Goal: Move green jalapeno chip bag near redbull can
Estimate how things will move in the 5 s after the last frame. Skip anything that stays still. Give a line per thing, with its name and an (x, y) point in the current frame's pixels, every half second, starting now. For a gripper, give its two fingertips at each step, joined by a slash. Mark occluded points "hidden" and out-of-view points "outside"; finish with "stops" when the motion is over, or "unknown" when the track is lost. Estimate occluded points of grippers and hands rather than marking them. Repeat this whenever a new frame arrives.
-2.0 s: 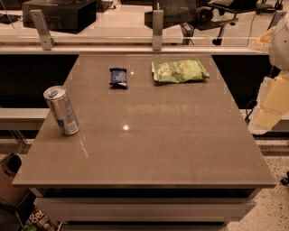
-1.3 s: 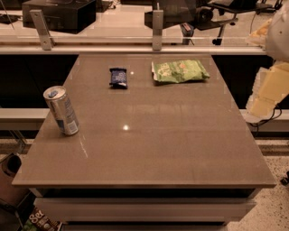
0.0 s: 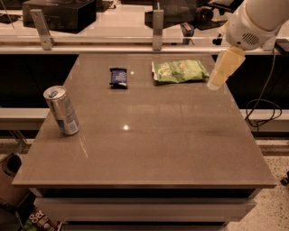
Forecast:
robot gripper with yellow fingers: (212, 87)/(219, 32) (200, 83)/(213, 35) (191, 81)/(205, 39) (184, 80)/(198, 42) (182, 80)/(197, 43) (181, 80)/(196, 46) (181, 82)/(195, 51) (178, 84)/(191, 56) (175, 86)/(185, 61) (174, 84)/(182, 64) (175, 80)/(179, 69)

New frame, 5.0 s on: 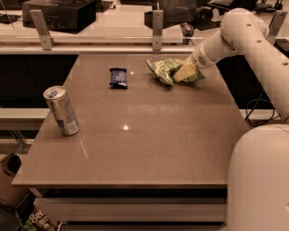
green jalapeno chip bag: (176, 71) (176, 70) (177, 66) (177, 63) (173, 61) (167, 68) (162, 80) (153, 91) (144, 103) (132, 111) (121, 119)
robot gripper with yellow fingers: (175, 80)/(179, 69) (177, 77)/(180, 69) (178, 73)/(180, 67) (178, 70)/(180, 63) (174, 68)/(177, 61) (168, 76)/(170, 68) (163, 88)/(165, 79) (155, 99)/(157, 90) (147, 110)/(149, 101) (135, 119)/(138, 109) (126, 126)/(128, 116)

